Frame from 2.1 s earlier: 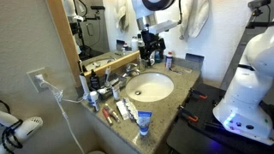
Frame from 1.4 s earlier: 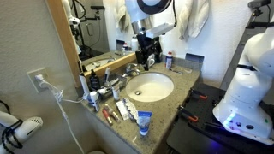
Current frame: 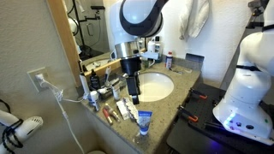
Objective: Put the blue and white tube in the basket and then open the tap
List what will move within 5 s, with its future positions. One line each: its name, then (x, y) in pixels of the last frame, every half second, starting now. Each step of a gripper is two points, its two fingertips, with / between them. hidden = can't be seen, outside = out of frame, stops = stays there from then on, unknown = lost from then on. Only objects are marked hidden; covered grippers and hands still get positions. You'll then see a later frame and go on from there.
blue and white tube: (144, 122) (144, 122) (144, 122) (144, 122) (140, 115) (136, 99) (130, 74) (125, 63) (121, 67) (118, 71) (116, 75)
gripper: (137, 95)/(136, 103) (145, 102)/(146, 111) (141, 108)/(142, 119) (142, 113)/(142, 119) (139, 113)/(139, 115) (133, 90)/(133, 92) (127, 65)/(126, 66) (125, 58)/(123, 60) (121, 62)/(119, 63) (118, 66)/(116, 67) (116, 70)/(114, 71)

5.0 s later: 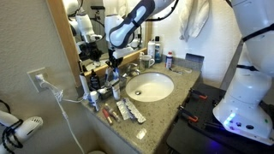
blue and white tube: (116, 75) (115, 77) (112, 83) (110, 85) stops
gripper: (116, 70)/(114, 71) (116, 72)/(113, 73) (117, 68)/(109, 71) (117, 62)/(107, 65) (128, 56)/(118, 59) (140, 56)/(131, 60) (144, 56)/(136, 60) (141, 59)/(136, 63) (139, 61)/(134, 66) (136, 66)/(134, 68) (135, 67)/(134, 68)

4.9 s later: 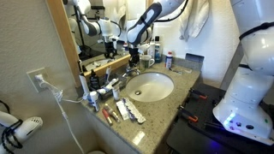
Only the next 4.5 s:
gripper: (135, 68)/(134, 68) (132, 65)/(131, 66) (131, 65)/(131, 65) (131, 65)/(131, 65) (133, 65)/(132, 66) (141, 71)/(140, 71) (143, 70)/(142, 71) (139, 64)/(138, 64) (138, 57)/(138, 57) (139, 55)/(136, 57)

